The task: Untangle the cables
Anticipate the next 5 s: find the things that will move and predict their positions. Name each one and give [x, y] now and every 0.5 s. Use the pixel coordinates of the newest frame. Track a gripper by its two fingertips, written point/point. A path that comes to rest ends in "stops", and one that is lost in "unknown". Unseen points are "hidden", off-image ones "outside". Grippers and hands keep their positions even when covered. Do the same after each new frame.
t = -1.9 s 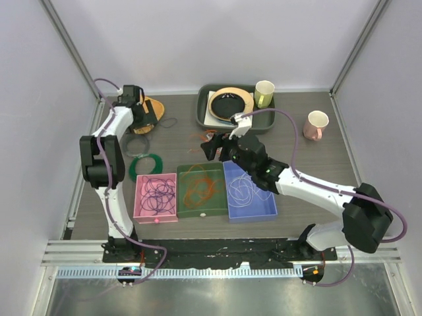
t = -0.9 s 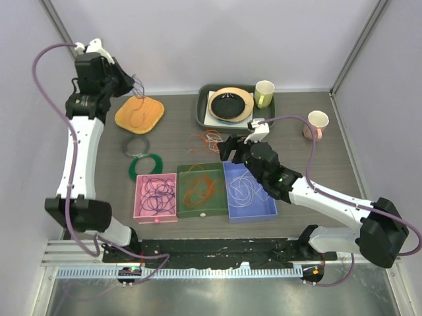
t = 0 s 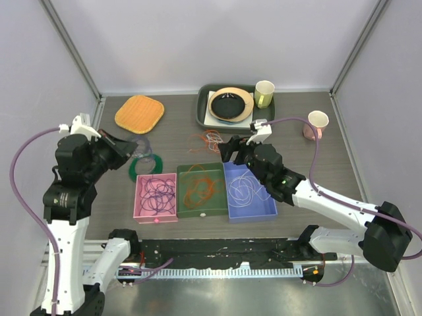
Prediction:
purple cable: [142, 151] [150, 179] [156, 194] stops
orange cable: [207, 142] [207, 142] [207, 142] [207, 142] [207, 142] [207, 143] [206, 142] [203, 123] [201, 82] stops
white cable: [214, 140] [214, 140] [214, 140] [214, 140] [214, 140] [215, 143] [207, 141] [199, 139] [221, 151] [227, 151] [228, 151]
robot's left gripper: [136, 143]/[136, 143] [142, 181]/[143, 181] [153, 187]/[153, 186] [150, 191]/[155, 187] [147, 178]/[165, 166] [146, 164]/[165, 150] [150, 156]/[170, 143] [161, 147]/[181, 139] [177, 138]/[195, 137] [198, 126]/[216, 129] [205, 133]/[223, 135]
robot's right gripper: [219, 144]/[237, 142] [219, 145]/[237, 143] [219, 146]/[237, 144] [216, 146]/[235, 144] [208, 142]/[225, 139] [207, 139]/[215, 138] [208, 132]/[208, 132] [196, 70]/[197, 70] [196, 24]/[197, 23] stops

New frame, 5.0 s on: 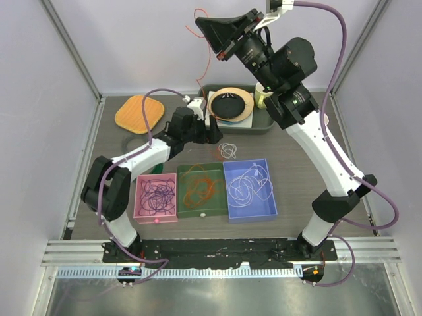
orange cable: [203, 79] [209, 86] [200, 99] [201, 130] [204, 174] [204, 189] stops
white cable: [228, 151] [225, 152] [184, 163] [179, 164] [179, 165] hidden hidden [179, 165] [179, 165] [179, 165] [178, 148]
robot's left gripper: [205, 133]/[222, 135] [204, 126]/[204, 126] [185, 78]/[186, 78] [193, 109]/[193, 109] [197, 158]/[197, 158] [199, 184]/[199, 184] [187, 188]/[199, 188] [166, 165]/[190, 160] [145, 165]/[165, 152] stops
robot's right gripper: [197, 20]/[198, 20] [217, 25]/[217, 25] [214, 87]/[214, 87] [209, 112]/[209, 112] [200, 155]/[201, 155] [208, 180]/[209, 180] [208, 179]/[219, 175] [196, 149]/[217, 143] [179, 151]/[196, 141] [179, 164]/[191, 156] [182, 139]/[182, 139]

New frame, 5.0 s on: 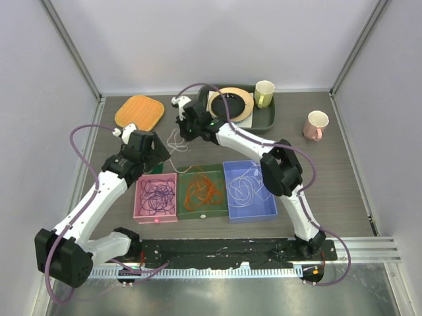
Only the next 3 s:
white cable: [177, 146] [192, 62] [225, 97] [241, 167] [247, 179] stops
robot's right gripper: [182, 135]/[182, 135] [203, 56]/[204, 56] [236, 81]/[236, 81] [252, 158]/[252, 158] [244, 165]/[266, 163] [258, 132]/[281, 138] [261, 131]/[285, 137]

